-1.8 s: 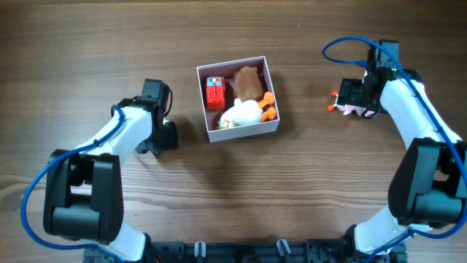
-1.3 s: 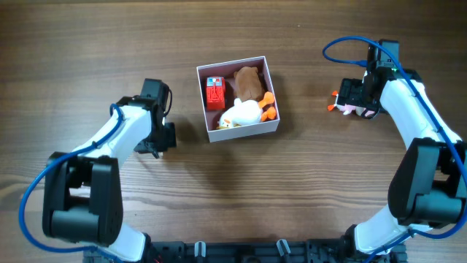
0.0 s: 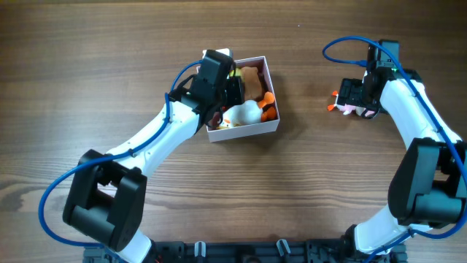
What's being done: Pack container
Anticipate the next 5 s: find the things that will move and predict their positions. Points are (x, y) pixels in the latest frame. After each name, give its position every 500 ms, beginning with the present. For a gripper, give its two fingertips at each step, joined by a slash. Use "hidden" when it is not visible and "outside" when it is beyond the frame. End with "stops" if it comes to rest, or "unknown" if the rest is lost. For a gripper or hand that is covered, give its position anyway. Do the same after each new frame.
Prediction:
pink toy duck with orange feet: (354, 104) (354, 104) (354, 104) (354, 104) (354, 104) (354, 104) (362, 88) hidden (223, 115) stops
robot's left gripper: (231, 87)/(245, 86) (208, 79)/(229, 76) (113, 95)/(143, 72) stops
robot's right gripper: (346, 98)/(381, 104) (346, 98)/(381, 104) (346, 98)/(381, 104) (346, 84)/(380, 90) (343, 92)/(379, 87) (335, 108)/(360, 87) (352, 82)/(353, 82) (248, 71)/(249, 70) (211, 107)/(211, 106) (213, 109)/(217, 101) (220, 110)/(220, 110)

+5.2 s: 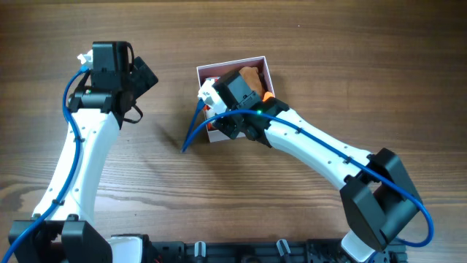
robot's right gripper: (220, 113)/(220, 113) (220, 117)/(220, 117) (222, 93)/(222, 92) (238, 99)/(239, 99) (229, 116)/(230, 116) (279, 69)/(311, 64) (307, 64)/(345, 65) (309, 61)/(349, 62) (427, 144)/outside (385, 140)/(426, 148) (342, 130)/(381, 133)

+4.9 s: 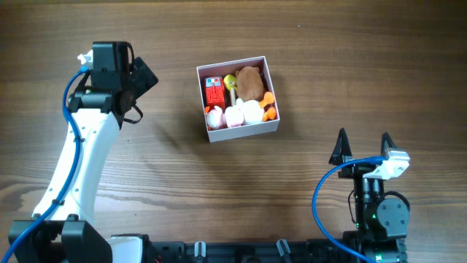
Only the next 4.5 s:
robot's left gripper: (113, 95)/(144, 73) (113, 95)/(144, 73) (113, 95)/(144, 73) (13, 158)/(48, 144) (34, 219)/(68, 212) (68, 166)/(99, 151) (102, 143)/(129, 130) (106, 143)/(141, 133) (107, 143)/(145, 136) (107, 143)/(145, 136)

